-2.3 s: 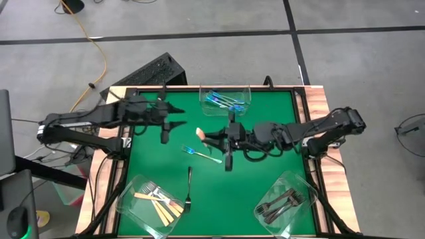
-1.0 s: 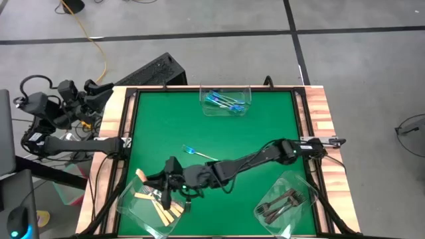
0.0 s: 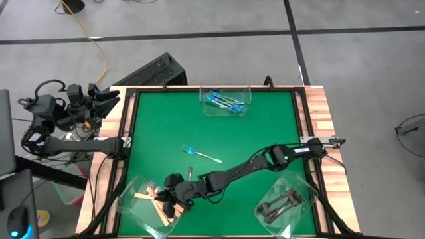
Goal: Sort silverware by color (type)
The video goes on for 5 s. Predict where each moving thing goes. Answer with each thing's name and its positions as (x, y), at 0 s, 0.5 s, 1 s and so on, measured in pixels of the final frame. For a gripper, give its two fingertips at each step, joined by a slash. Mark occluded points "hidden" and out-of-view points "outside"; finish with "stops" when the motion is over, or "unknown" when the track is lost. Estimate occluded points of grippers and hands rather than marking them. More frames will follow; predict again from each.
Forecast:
robot's left gripper: (121, 92)/(121, 97) (120, 90)/(121, 95) (121, 92)/(123, 97) (121, 92)/(123, 97) (124, 96)/(125, 101) (126, 101)/(127, 106) (134, 106)/(135, 110) stops
robot's right gripper: (154, 198)/(155, 197) (155, 193)/(156, 192) (157, 192)/(159, 190) (155, 195)/(158, 189) (153, 182)/(156, 173) (202, 148)/(206, 139) (227, 144)/(231, 135) (204, 161)/(206, 153) (196, 155)/(198, 146) (194, 156)/(197, 148) (198, 158)/(200, 151)

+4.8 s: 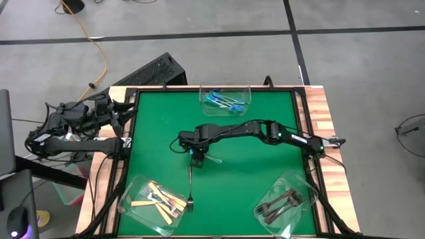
iridescent blue fork: (201, 155) (201, 155) (203, 153) (198, 141) (196, 117) (206, 80) (217, 70) (223, 80) (227, 88) (226, 92) (224, 96)
robot's left gripper: (136, 105)/(138, 110) (135, 104)/(138, 109) (135, 104)/(138, 109) (135, 104)/(138, 109) (135, 103)/(138, 108) (134, 101)/(137, 107) (126, 93)/(131, 97) (121, 89)/(127, 92) (119, 88)/(125, 91) stops
robot's right gripper: (197, 159)/(199, 151) (202, 155)/(203, 151) (203, 153)/(203, 153) (196, 147)/(196, 147) (189, 113)/(189, 113) (195, 80)/(195, 80) (220, 62)/(220, 62) (217, 80)/(217, 80) (221, 88)/(221, 88) (224, 94)/(224, 93) (221, 98)/(221, 98)

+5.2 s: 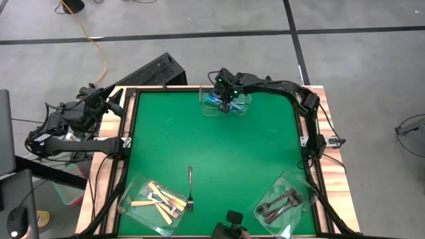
black fork: (190, 191) (190, 191) (190, 191) (190, 191) (190, 191) (190, 191) (190, 191) (190, 191) (190, 191) (192, 190) (206, 186)
robot's left gripper: (116, 86)/(123, 89) (116, 86)/(123, 89) (117, 86)/(123, 89) (117, 86)/(123, 89) (119, 88)/(126, 92) (151, 120)/(151, 128) (183, 155)/(177, 162) (197, 174)/(191, 177) (193, 177)/(187, 177) (191, 178)/(188, 177) (205, 174)/(205, 174)
robot's right gripper: (220, 99)/(220, 99) (220, 104)/(220, 104) (221, 105)/(221, 104) (220, 106)/(221, 103) (211, 98)/(213, 94) (209, 105)/(210, 99) (219, 123)/(218, 117) (230, 139)/(229, 133) (232, 143)/(230, 137) stops

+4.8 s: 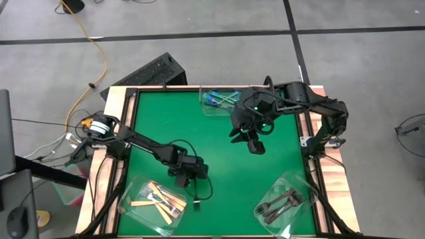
black fork: (195, 190) (222, 180) (222, 180) (223, 180) (223, 181) (223, 181) (223, 181) (224, 180) (229, 173) (229, 173) (222, 163)
robot's left gripper: (193, 177)/(193, 177) (226, 152)/(226, 152) (218, 129)/(218, 129) (172, 107)/(172, 107) (152, 114)/(152, 114) (154, 118)/(154, 118) stops
robot's right gripper: (232, 144)/(230, 137) (232, 143)/(230, 137) (246, 141)/(247, 135) (238, 146)/(237, 139) (239, 149)/(242, 145) (228, 168)/(232, 164) (222, 179)/(230, 173) (221, 182)/(229, 176) (231, 173)/(235, 170) (232, 169)/(233, 169) (225, 162)/(225, 162)

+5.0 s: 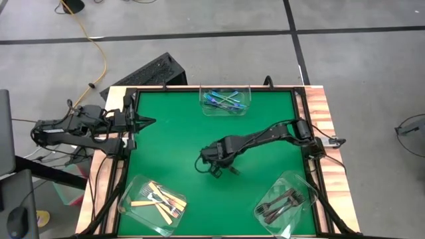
black fork: (222, 163) (216, 144) (236, 127) (251, 123) (260, 138) (268, 152) (274, 167) (275, 181) (276, 196) (276, 205) (276, 206)
robot's left gripper: (156, 121)/(156, 121) (156, 121)/(156, 121) (156, 120)/(156, 120) (156, 120)/(156, 120) (158, 116)/(158, 116) (168, 119)/(168, 119) (169, 117)/(169, 117) (167, 113)/(167, 113) stops
robot's right gripper: (225, 162)/(225, 162) (218, 144)/(218, 144) (229, 121)/(230, 121) (255, 114)/(255, 114) (277, 125)/(277, 125) (281, 148)/(281, 148) (280, 172)/(280, 172) (287, 193)/(287, 192) (293, 200)/(293, 200) stops

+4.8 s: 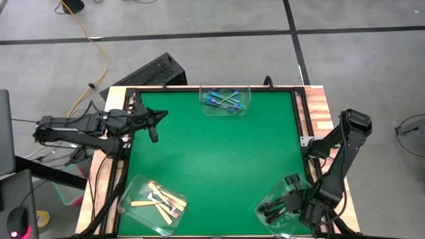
robot's left gripper: (167, 111)/(167, 111) (169, 113)/(169, 113) (169, 112)/(169, 112) (169, 113)/(169, 113) (170, 113)/(170, 113) (170, 113)/(170, 113) (170, 113)/(170, 113) (170, 108)/(170, 108) (166, 104)/(166, 104) (147, 109)/(147, 109) (161, 126)/(161, 126)
robot's right gripper: (291, 200)/(291, 200) (292, 202)/(292, 202) (290, 204)/(290, 204) (289, 205)/(289, 204) (290, 206)/(288, 200) (290, 204)/(287, 194) (285, 198)/(282, 189) (278, 178)/(276, 170) (291, 154)/(285, 147) (313, 122)/(308, 114) (287, 137)/(283, 129)

